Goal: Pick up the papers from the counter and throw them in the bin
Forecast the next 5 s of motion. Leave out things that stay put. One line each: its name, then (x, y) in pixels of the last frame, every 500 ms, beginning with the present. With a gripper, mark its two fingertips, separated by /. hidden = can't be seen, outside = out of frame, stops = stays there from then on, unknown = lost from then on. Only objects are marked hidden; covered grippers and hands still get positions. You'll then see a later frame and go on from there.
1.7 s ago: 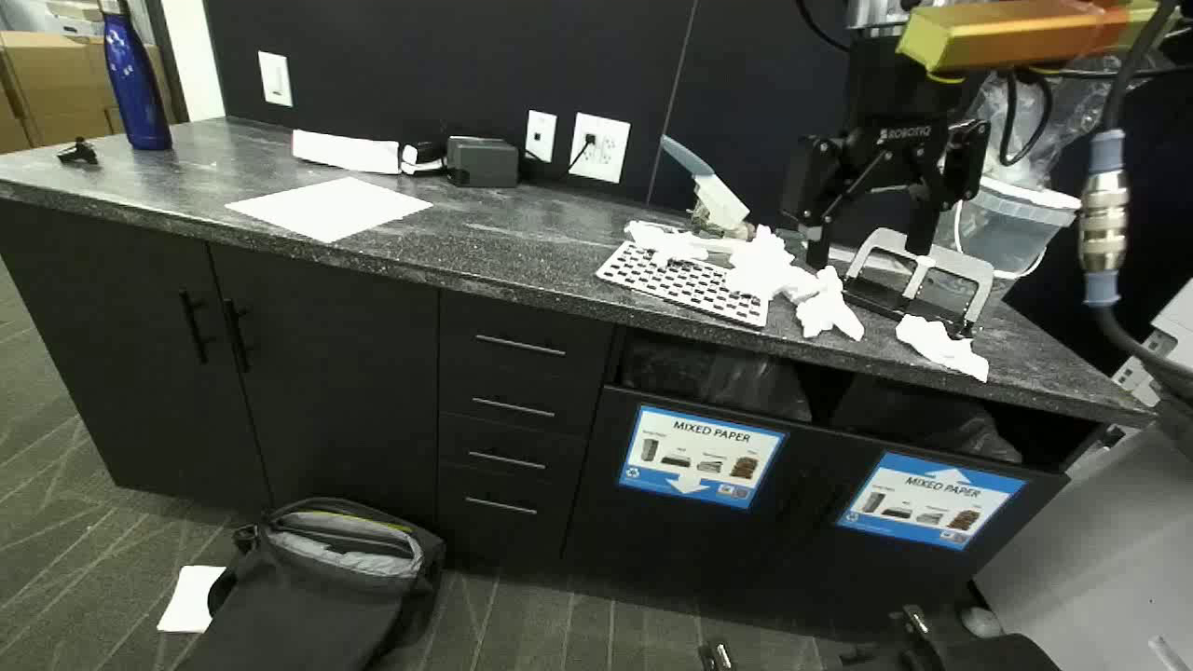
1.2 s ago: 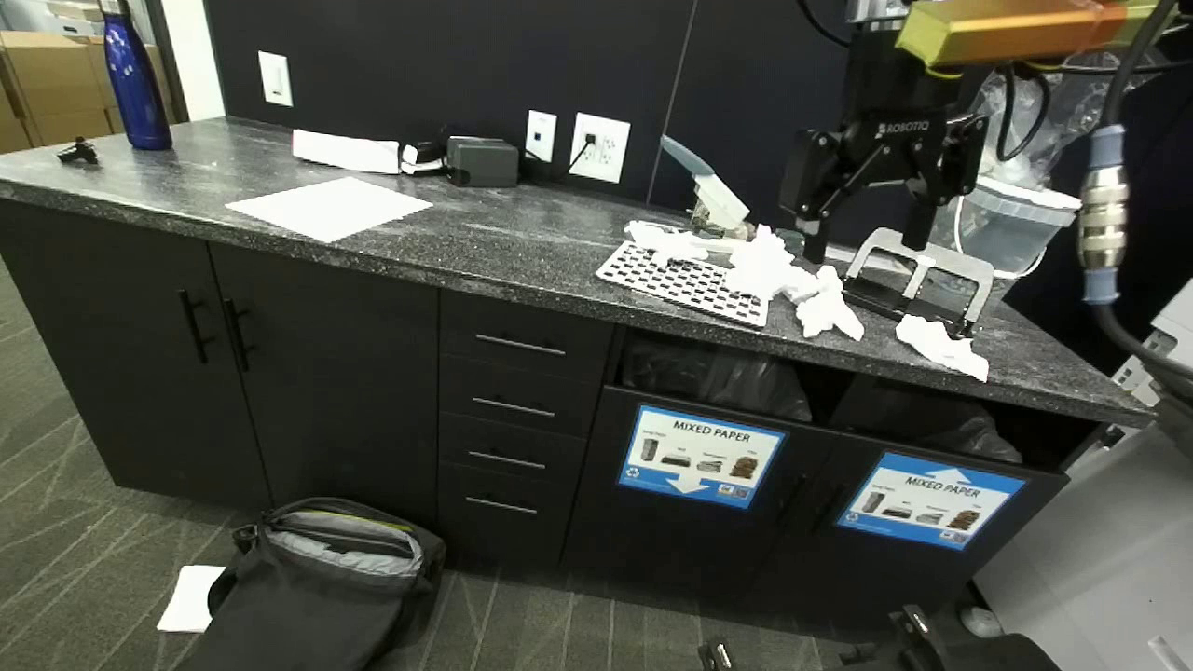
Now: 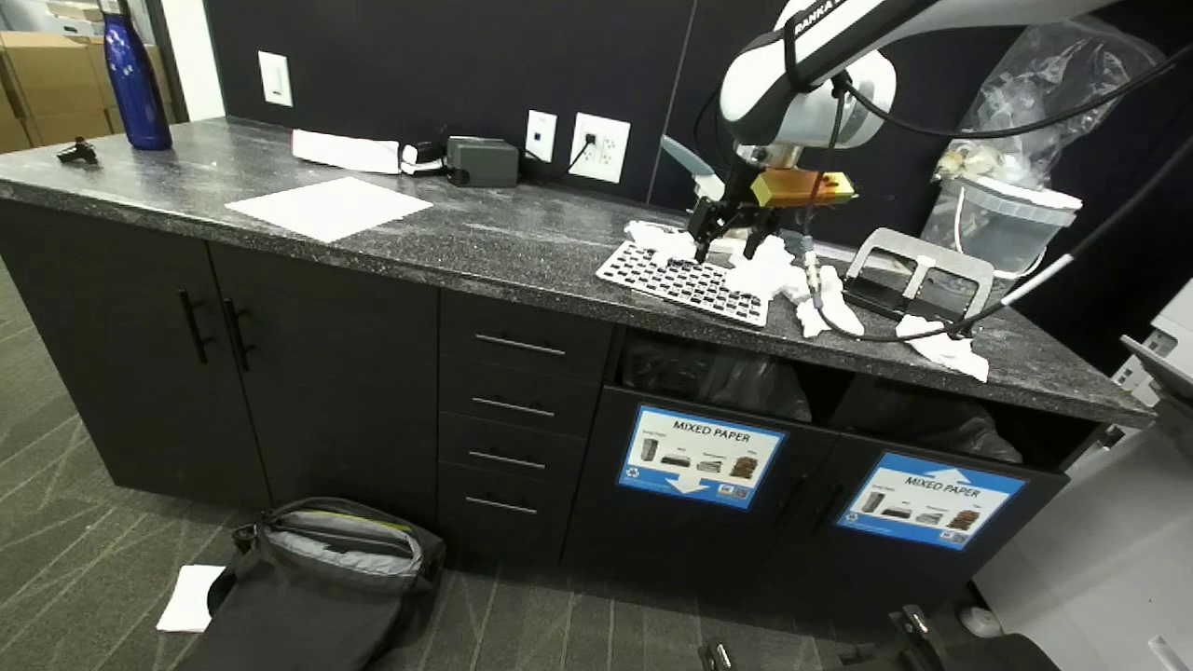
crumpled white paper: (665, 242) (666, 242) (667, 241) (667, 240) (669, 236) (676, 241) (669, 256) (647, 280) (663, 302) (695, 337) (707, 358)
gripper: (746, 256)/(701, 261) (719, 238)/(684, 241) (704, 233)/(672, 236) (698, 250)/(667, 252) (690, 260)/(672, 261) (686, 261)/(682, 261) (676, 270)/(673, 271) (640, 291)/(636, 292) (675, 309)/(671, 310) (715, 344)/(711, 344) (723, 371)/(719, 371)

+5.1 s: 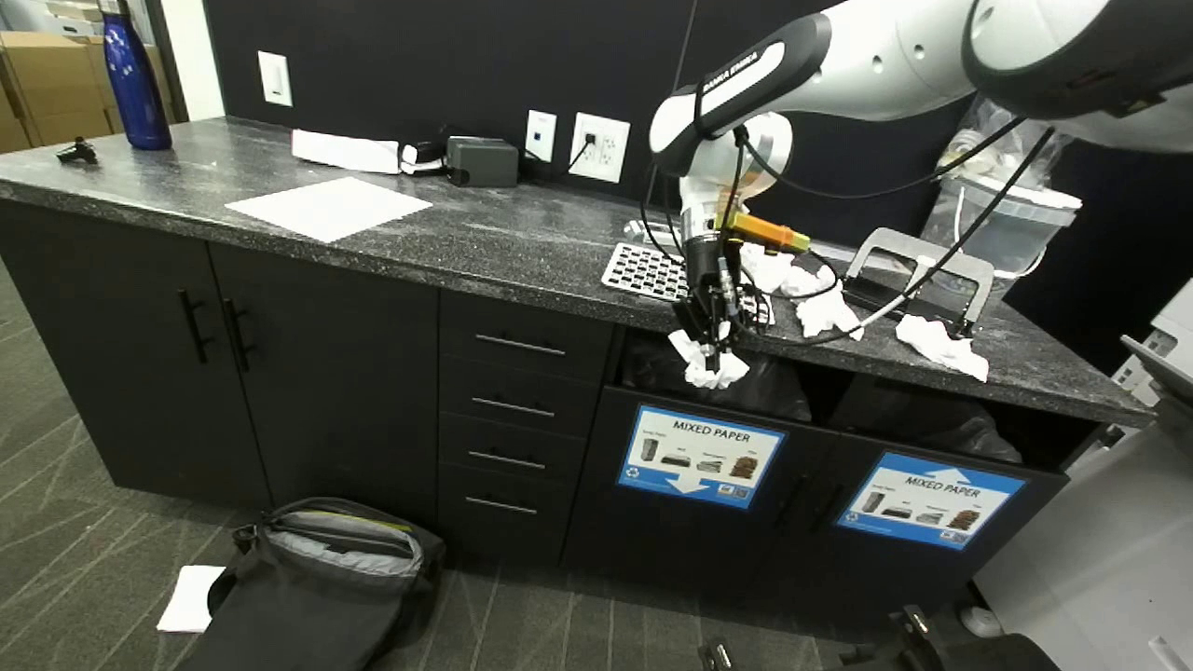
crumpled white paper: (710, 363) (713, 383) (702, 423) (678, 446) (671, 434) hidden hidden hidden hidden hidden hidden
gripper: (722, 375)/(718, 374) (724, 395)/(720, 395) (711, 429)/(706, 429) (680, 453)/(676, 452) (672, 444)/(667, 443) (667, 397)/(663, 395) (671, 373)/(668, 371) (691, 361)/(680, 355) (702, 380)/(670, 364) (699, 377)/(656, 362) (714, 385)/(664, 373)

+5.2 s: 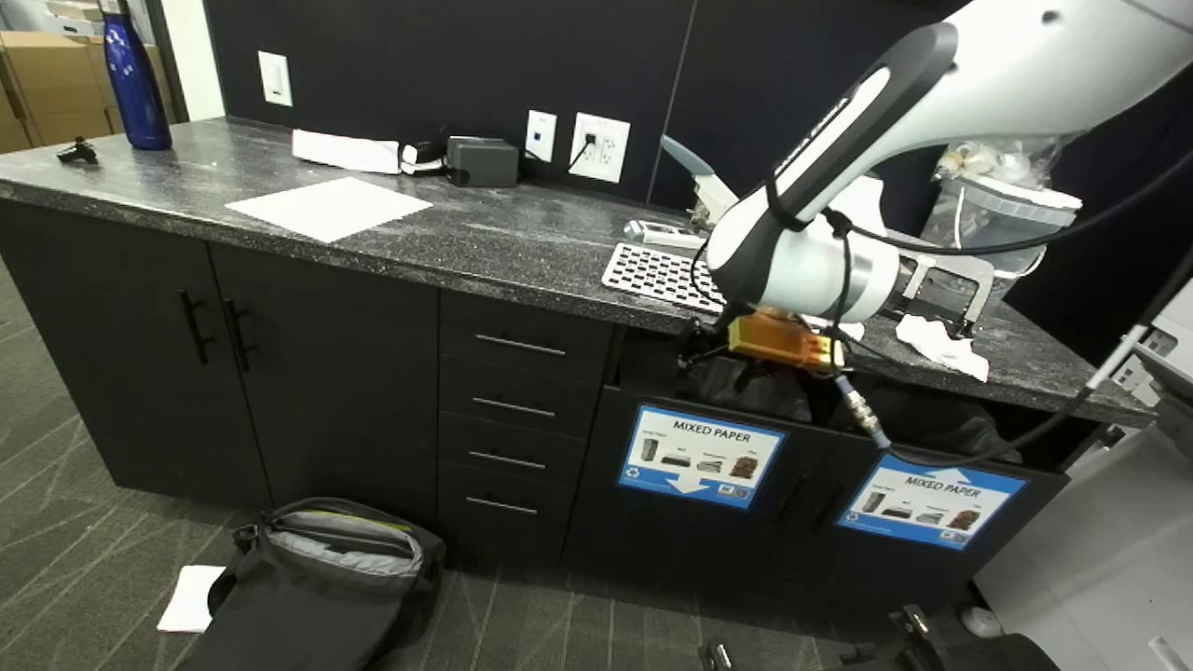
crumpled white paper: hidden (757, 268) (757, 268) (757, 268) (757, 268) (757, 268) (757, 270) (751, 265) (740, 256) (729, 247) (678, 269)
gripper: (733, 387)/(681, 377) (807, 272)/(748, 269) (788, 244)/(733, 237) (763, 274)/(715, 261) (763, 269)/(717, 258) (766, 269)/(721, 261) (780, 263)/(735, 257) (779, 279)/(749, 275) (771, 279)/(765, 278) (733, 249)/(728, 248) (679, 266)/(674, 265)

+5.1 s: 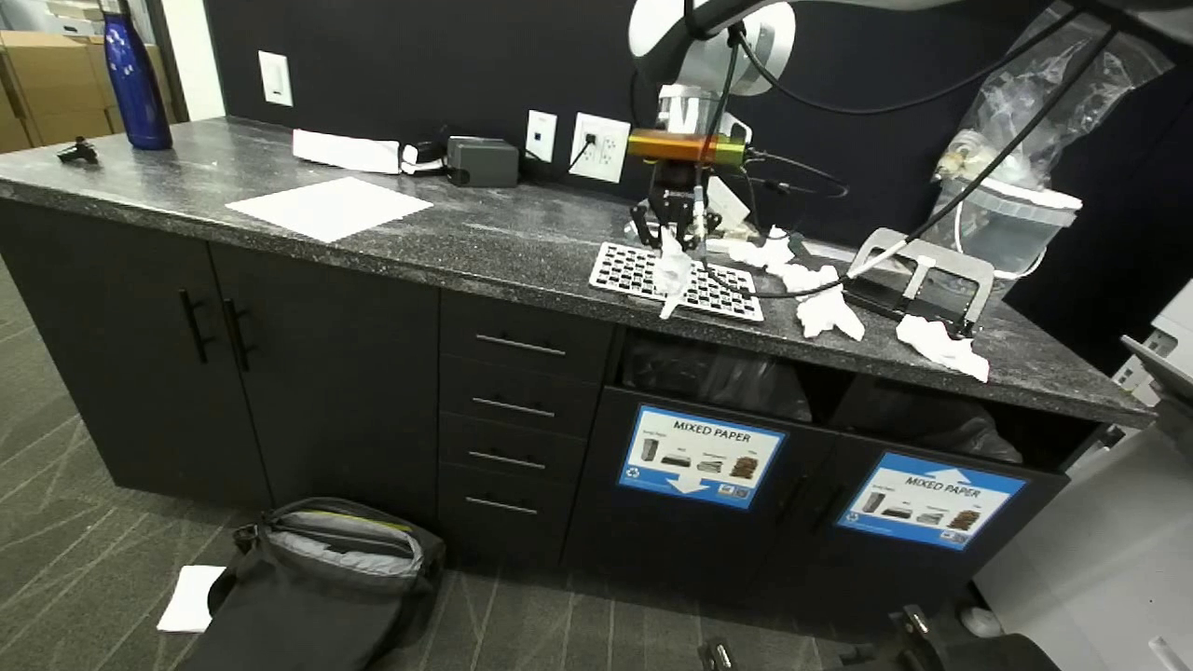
crumpled white paper: (671, 272) (688, 356) (714, 363) (741, 364) (761, 365) hidden hidden hidden hidden hidden hidden
gripper: (672, 276)/(667, 276) (686, 359)/(680, 359) (727, 395)/(722, 395) (754, 406)/(748, 406) (740, 344)/(735, 344) (705, 410)/(700, 408) (688, 386)/(684, 384) (704, 395)/(700, 393) (722, 369)/(717, 367) (717, 375)/(713, 373) (713, 356)/(710, 354)

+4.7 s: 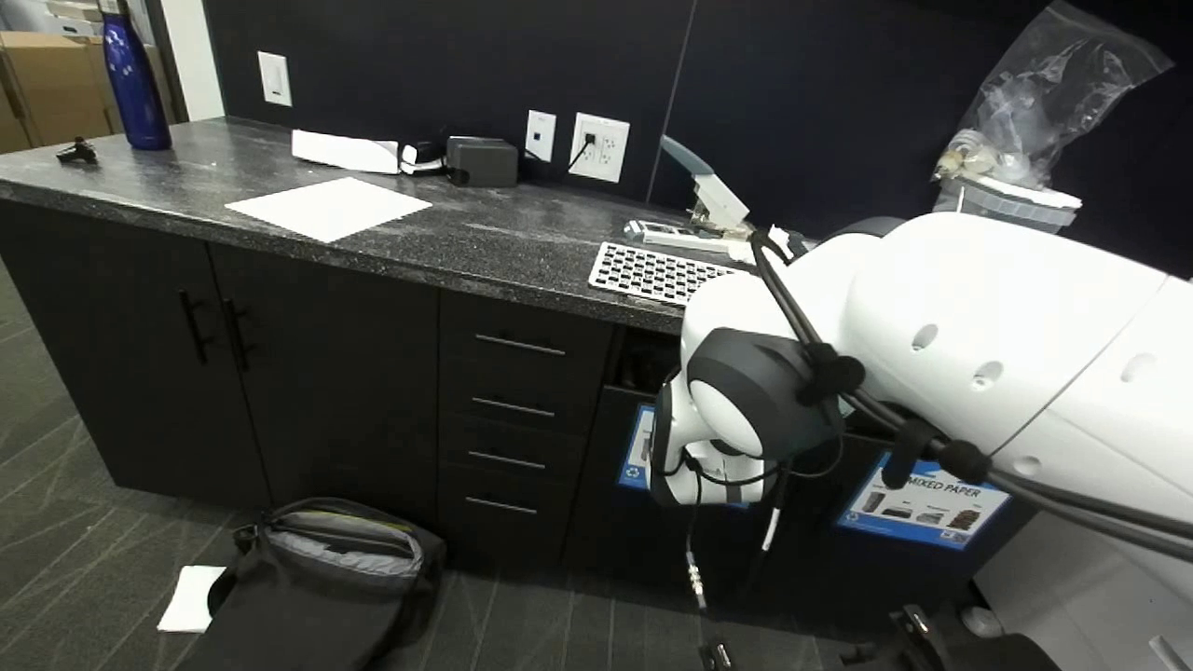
gripper: (715, 366)/(711, 365) (719, 357)/(707, 352) (725, 372)/(691, 357) (708, 379)/(667, 361) (716, 393)/(668, 379) (765, 438)/(711, 419) (794, 429)/(739, 409) (782, 302)/(728, 288) (768, 199)/(722, 179) (776, 211)/(733, 194) (794, 228)/(752, 214)

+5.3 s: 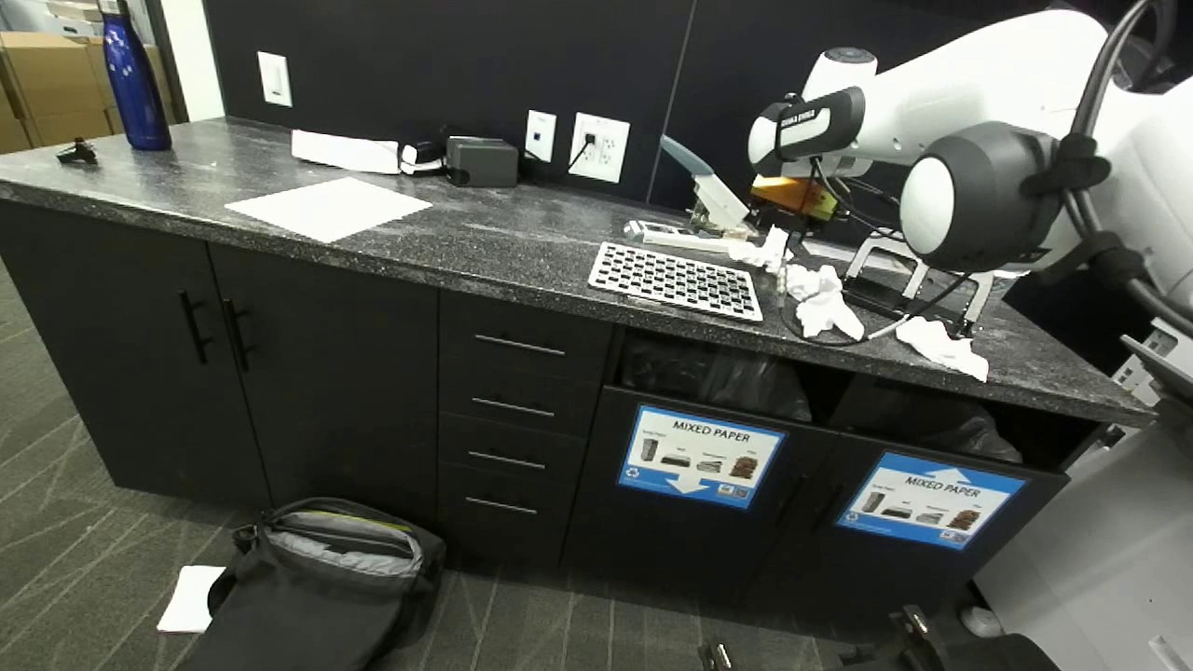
crumpled white paper: (762, 250) (762, 250) (764, 252) (766, 255) (764, 250) (736, 227) (716, 216) (724, 224) (760, 272) (755, 311) (750, 350)
gripper: (801, 239)/(759, 225) (789, 261)/(750, 246) (783, 269)/(747, 255) (771, 270)/(757, 265) (767, 269)/(763, 268) (736, 231)/(732, 231) (699, 231)/(694, 231) (726, 216)/(721, 217) (767, 268)/(761, 269) (803, 340)/(797, 342) (777, 352)/(771, 352)

